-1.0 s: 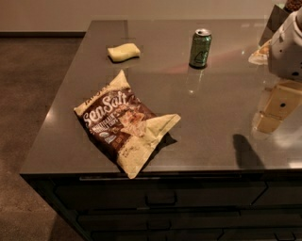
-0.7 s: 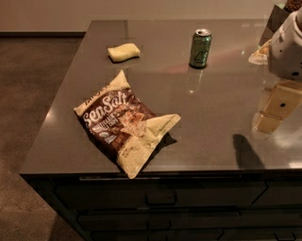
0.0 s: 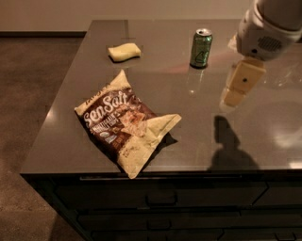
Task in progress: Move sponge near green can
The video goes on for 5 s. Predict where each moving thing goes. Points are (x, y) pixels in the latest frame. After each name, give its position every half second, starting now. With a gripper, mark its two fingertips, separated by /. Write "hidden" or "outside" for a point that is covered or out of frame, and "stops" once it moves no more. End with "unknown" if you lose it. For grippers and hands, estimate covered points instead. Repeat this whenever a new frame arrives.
robot gripper: (225, 110)/(229, 46) (197, 92)/(205, 40) (169, 74)/(181, 34) (146, 62)/(162, 30) (133, 59)/(151, 30) (123, 54)/(143, 28) (118, 55)/(140, 30) (115, 58)/(139, 33) (112, 61)/(138, 36) (112, 63)/(135, 40) (114, 63)/(131, 45)

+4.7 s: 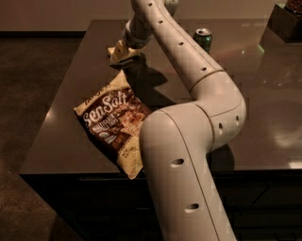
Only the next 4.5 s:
yellow sponge: (124, 52) (122, 53) (122, 52) (129, 46) (139, 45) (151, 46) (160, 48) (163, 47) (164, 52) (166, 58)
robot gripper: (112, 64)/(134, 41) (115, 62)/(129, 47) (118, 61)/(127, 49) (124, 55)/(134, 44) (134, 53)/(147, 43) (144, 54)/(162, 44) (152, 55)/(173, 47) (154, 54)/(175, 47) (148, 51)/(182, 42) (143, 48)/(189, 38)

